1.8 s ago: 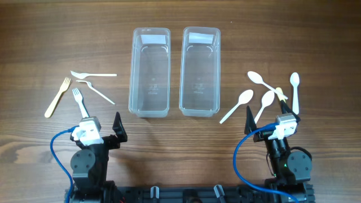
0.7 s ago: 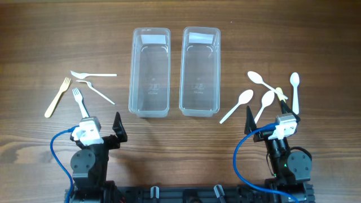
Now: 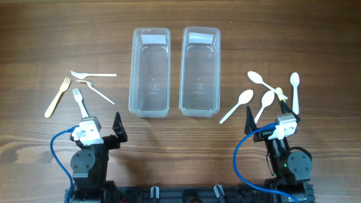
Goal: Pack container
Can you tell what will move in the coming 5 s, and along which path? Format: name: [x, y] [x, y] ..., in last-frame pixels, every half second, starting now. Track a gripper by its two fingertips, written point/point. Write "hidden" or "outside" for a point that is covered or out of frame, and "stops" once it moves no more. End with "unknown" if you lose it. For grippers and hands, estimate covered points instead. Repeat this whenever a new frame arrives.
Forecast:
white plastic spoon: [263, 109] [263, 109] [263, 109] [263, 109] [263, 109] [258, 105] [247, 95] [236, 85] [215, 84] [204, 86] [204, 86]
robot's right gripper: [249, 107]/[280, 101] [268, 92]/[302, 92] [241, 88]/[267, 89] [243, 93]/[268, 101] [261, 99]/[274, 107] [258, 104]/[271, 111] [260, 111]/[261, 111] [257, 95]/[257, 96] [205, 72]/[210, 71] [218, 76]/[230, 79] [242, 91]/[251, 97]

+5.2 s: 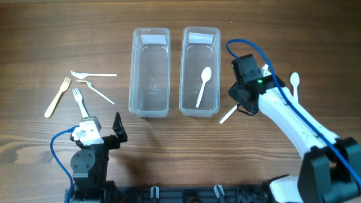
white plastic spoon: [237, 105] [240, 106] [242, 107] [231, 104] [212, 98] [192, 91] stops
robot's right gripper: [239, 93]/[247, 100] [239, 98]/[246, 106] [240, 106]/[240, 106] [227, 69]/[227, 69] [200, 69]/[214, 67] [291, 82]/[310, 84] [287, 99]/[303, 99] [281, 102]/[293, 103] [282, 102]/[292, 103] [281, 104]/[287, 105] [281, 110]/[284, 110]

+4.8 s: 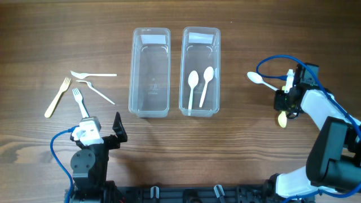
white plastic spoon: [192, 91] [192, 91] [192, 91] [192, 91] [190, 83] [189, 81] stops
yellow plastic spoon: [283, 107] [283, 100] [283, 94] [216, 79] [201, 78] stops
white plastic spoon: [266, 84] [265, 86] [263, 88] hidden hidden [263, 88] [263, 88] [263, 89] [263, 77] [239, 82] [214, 86]
robot's right gripper: [282, 105]/[284, 105] [283, 113]/[285, 114] [280, 89]/[282, 89] [216, 67]/[218, 67] [200, 70]/[212, 68] [281, 71]/[297, 69] [261, 86]/[270, 83] [256, 89]/[263, 87] [263, 76]/[263, 75] [204, 54]/[204, 54] [199, 63]/[212, 59]

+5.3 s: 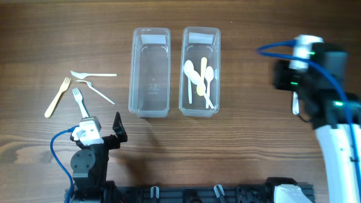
white plastic spoon: [189, 80] [189, 80] [189, 80] [189, 80] [189, 80] [189, 86] stops
white plastic spoon: [201, 89] [201, 89] [201, 89] [201, 89] [201, 89] [194, 87] [189, 89] stops
white plastic spoon: [295, 92] [295, 92] [295, 92] [283, 83] [229, 62] [202, 75] [196, 80] stops
robot's left gripper: [88, 118]/[117, 113] [88, 118]/[117, 113] [88, 118]/[117, 113] [88, 118]/[117, 113] [88, 118]/[117, 113] [88, 118]/[117, 113] [88, 118]/[117, 113] [88, 118]/[117, 113] [90, 117]/[119, 113] [75, 107]/[108, 101] [84, 64]/[115, 57]
robot's right gripper: [275, 66]/[294, 68] [304, 83]/[321, 87] [286, 94]/[300, 96] [284, 93]/[285, 94] [223, 54]/[224, 54] [195, 67]/[206, 66] [254, 46]/[288, 46] [267, 45]/[302, 46] stops

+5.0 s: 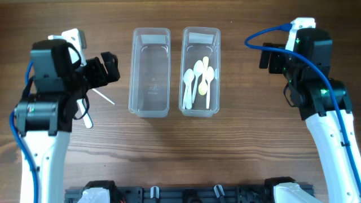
white plastic fork: [96, 91] [96, 91] [96, 91] [99, 90] [95, 85] [129, 65] [162, 82] stops
pale blue plastic fork: [82, 107] [82, 107] [82, 107] [82, 107] [82, 107] [82, 107] [82, 107] [82, 107] [82, 107] [83, 107] [100, 86]
robot's left gripper: [82, 67]/[114, 58] [73, 91]/[94, 75] [89, 89]/[104, 75] [98, 88]/[102, 85] [97, 88]/[97, 88] [139, 55]/[140, 55] [105, 70]/[132, 63] [64, 113]/[86, 94] [72, 107]/[91, 92] [84, 103]/[85, 102] [92, 90]/[93, 90]

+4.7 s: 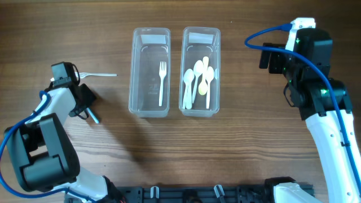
pale blue plastic fork: [85, 105] [109, 73] [146, 86] [149, 89] [153, 91] stops
white plastic fork: [92, 74] [92, 74] [92, 74] [92, 74] [92, 74] [92, 74] [94, 85] [87, 96] stops
robot's left gripper: [86, 104]/[86, 103] [112, 67]/[112, 67] [136, 68]/[149, 68] [76, 72]/[101, 55] [83, 67]/[93, 44] [95, 65]/[102, 44] [104, 74]/[112, 53] [98, 97]/[109, 75] [78, 91]/[90, 66] [79, 100]/[89, 77] [83, 100]/[91, 84]

